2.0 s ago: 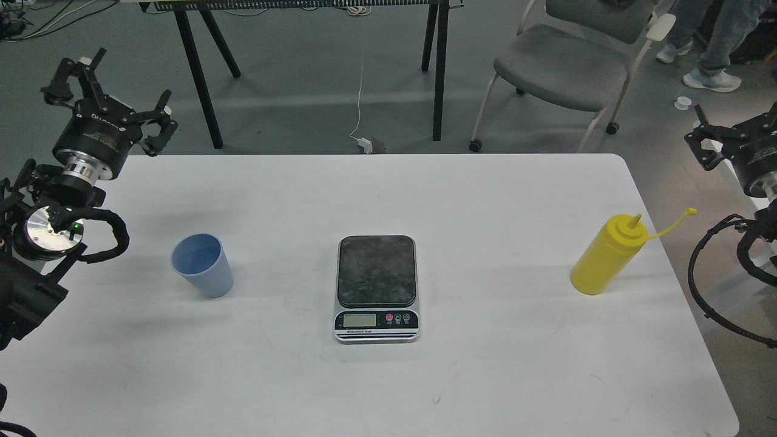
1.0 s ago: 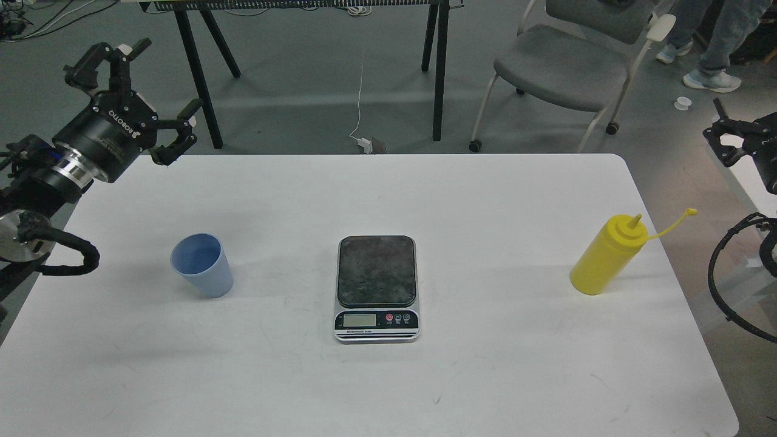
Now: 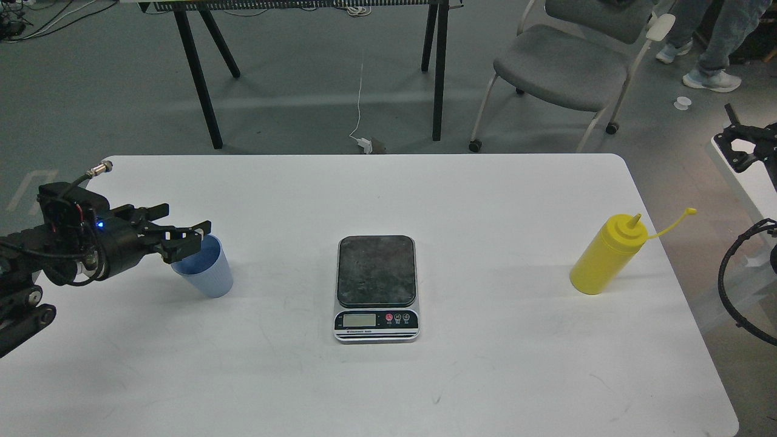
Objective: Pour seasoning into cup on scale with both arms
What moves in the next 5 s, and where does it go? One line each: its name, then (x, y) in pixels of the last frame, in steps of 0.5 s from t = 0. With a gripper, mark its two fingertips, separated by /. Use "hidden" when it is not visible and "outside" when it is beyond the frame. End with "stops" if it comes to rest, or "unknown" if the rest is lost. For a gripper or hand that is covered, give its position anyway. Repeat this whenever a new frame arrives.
blue plastic cup: (203, 265) (204, 265) (217, 261) (246, 225) (397, 223) (391, 240) (385, 245) (386, 252) stops
robot's left gripper: (209, 224)/(172, 208) (206, 243)/(184, 232) (205, 245)/(202, 244) (230, 209)/(229, 208) (391, 195)/(390, 194) (384, 218)/(382, 216) (376, 218)/(373, 214) (392, 237)/(373, 216) (403, 158)/(368, 145) outside/(322, 12) outside/(304, 10)
robot's right gripper: outside/(734, 102) outside/(738, 102) outside/(739, 102) outside/(752, 101) outside outside outside outside outside outside/(772, 225) (698, 267)/(639, 276)

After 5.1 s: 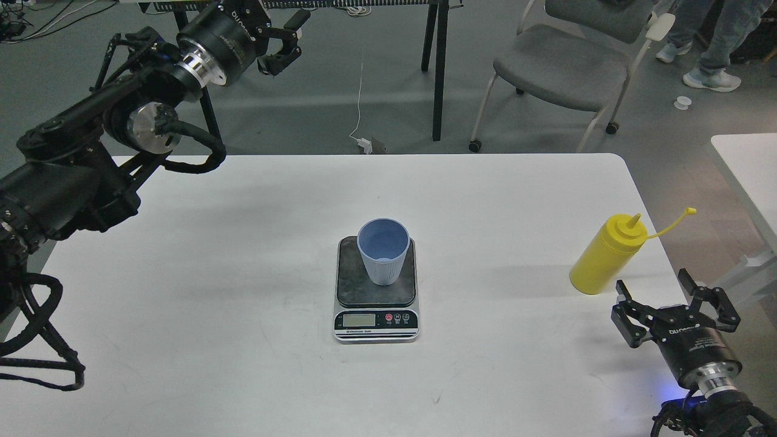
yellow squeeze bottle: (608, 255) (608, 255) (608, 255) (609, 254) (613, 247) (621, 213) (603, 100) (521, 77) (463, 81) (410, 111) (442, 104)
robot's left gripper: outside/(302, 10) outside/(298, 10) outside/(297, 9) outside/(286, 5) outside/(285, 6) outside/(283, 1) outside/(271, 2) outside outside outside/(277, 4) outside/(267, 1)
robot's right gripper: (685, 270)/(626, 279) (664, 268)/(607, 276) (649, 253)/(594, 260) (644, 241)/(591, 247) (628, 226)/(596, 230) (635, 194)/(617, 197) (596, 64)/(579, 80) (482, 68)/(481, 81) (418, 91)/(425, 96) (369, 129)/(379, 126) (405, 113)/(413, 115)

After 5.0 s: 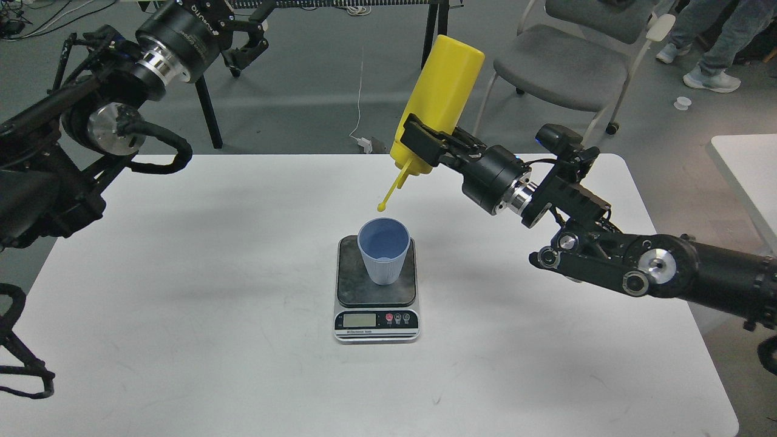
yellow squeeze bottle: (437, 106) (539, 69) (563, 89) (566, 177) (557, 233) (545, 259) (540, 263) (546, 272) stops
robot's left gripper: outside/(267, 1) outside/(268, 2) outside/(267, 1) outside/(270, 10) outside/(266, 11) outside/(270, 11) outside/(268, 9) outside/(271, 6) outside/(266, 3) outside outside/(232, 0)
robot's right gripper: (400, 116)/(408, 117) (512, 54)/(509, 67) (558, 68)/(544, 80) (564, 142)/(548, 148) (568, 217)/(553, 221) (542, 234)/(525, 239) (557, 235)/(514, 248) (571, 250)/(521, 264) (600, 287)/(549, 302) (698, 267)/(640, 290) outside/(729, 149)

